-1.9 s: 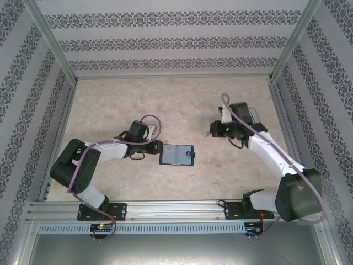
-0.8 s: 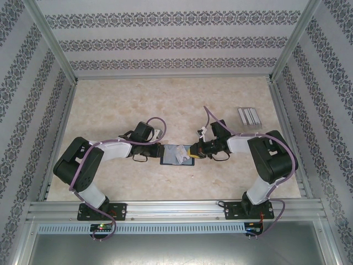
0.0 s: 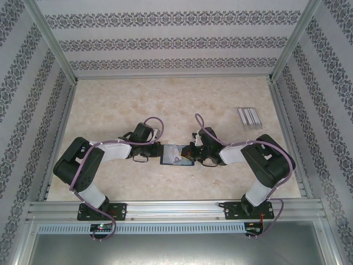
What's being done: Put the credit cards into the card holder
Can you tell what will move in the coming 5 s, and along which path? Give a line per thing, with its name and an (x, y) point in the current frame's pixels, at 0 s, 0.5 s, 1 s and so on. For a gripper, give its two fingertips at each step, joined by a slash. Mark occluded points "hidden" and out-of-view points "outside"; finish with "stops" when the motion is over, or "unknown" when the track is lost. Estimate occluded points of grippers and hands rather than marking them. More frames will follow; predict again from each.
robot's left gripper: (162, 152)/(163, 152) (163, 151)/(164, 151) (158, 151)/(162, 150) (158, 153)/(168, 152) (159, 154)/(168, 153) (161, 156)/(166, 155) (166, 154)/(171, 153) (176, 153)/(182, 152) (180, 153)/(184, 152) (182, 155)/(187, 154) (177, 154)/(181, 153)
robot's right gripper: (180, 155)/(180, 155) (173, 158)/(174, 159) (176, 158)/(181, 159) (184, 158)/(193, 158) (192, 157)/(199, 156) (198, 158)/(199, 158) (187, 159)/(187, 159) (187, 158)/(188, 158) (196, 158)/(198, 158) (193, 155)/(199, 157) (188, 154)/(194, 156)

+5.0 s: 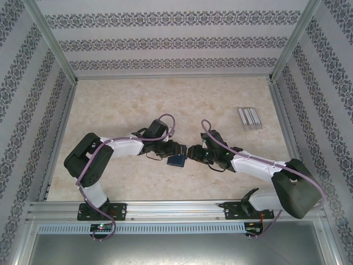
robot's left gripper: (177, 154)/(181, 153) (168, 152)/(172, 151) (168, 155)/(172, 154) (169, 155)/(173, 154) (171, 155)/(174, 154) (172, 154)/(173, 154) (172, 154)/(173, 154) (172, 154)/(173, 154) (172, 154)/(173, 154) (151, 135)/(160, 133) (116, 122)/(138, 123)
robot's right gripper: (188, 154)/(194, 156) (178, 149)/(185, 150) (187, 153)/(189, 152) (181, 153)/(187, 152) (185, 153)/(185, 153) (184, 153)/(184, 153) (183, 154)/(183, 154) (182, 155)/(182, 155) (180, 155)/(182, 155) (191, 136)/(202, 135) (229, 122)/(250, 123)

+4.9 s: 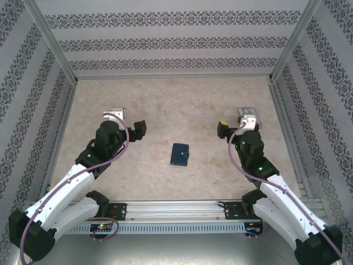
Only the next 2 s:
robot's left gripper: (122, 120)/(142, 121) (107, 128)/(127, 131) (107, 127)/(126, 128) stops
robot's right gripper: (223, 121)/(244, 121) (233, 131)/(254, 132) (232, 125)/(250, 126) (230, 120)/(249, 121) (229, 120)/(248, 121)

